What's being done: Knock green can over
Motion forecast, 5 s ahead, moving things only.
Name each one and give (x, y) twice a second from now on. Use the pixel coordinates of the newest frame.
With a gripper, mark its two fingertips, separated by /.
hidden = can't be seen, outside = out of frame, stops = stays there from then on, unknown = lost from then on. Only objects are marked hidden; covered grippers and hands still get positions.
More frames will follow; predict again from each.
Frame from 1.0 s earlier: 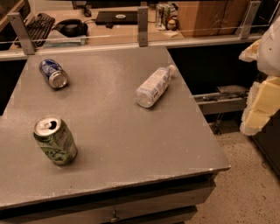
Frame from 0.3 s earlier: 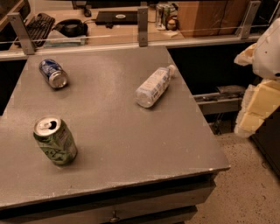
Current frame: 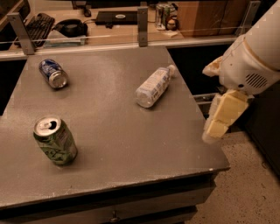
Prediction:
green can: (56, 140) (56, 140) (56, 140) (56, 140) (56, 140) (57, 138) (60, 131) (63, 124) (77, 106) (99, 105) (110, 104)
robot gripper: (207, 140)/(203, 72) (165, 152)/(161, 82) (132, 159)/(130, 89) (106, 164)/(106, 94) (83, 168)/(88, 98) (66, 166)/(75, 101) (61, 151)/(70, 102) (55, 137)/(66, 103) (69, 117)/(75, 90) (92, 116)/(95, 90) (105, 116)/(106, 91)

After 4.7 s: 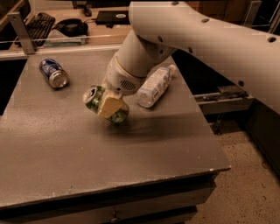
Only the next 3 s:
green can: (106, 104) (112, 104) (116, 109) (106, 113) (102, 109) (101, 107) (101, 112)
robot gripper: (100, 115)/(101, 90) (107, 116)/(108, 92) (112, 123)/(114, 98) (110, 132)/(110, 78) (114, 133)/(110, 71) (132, 128)/(126, 67) (174, 117)/(168, 59)

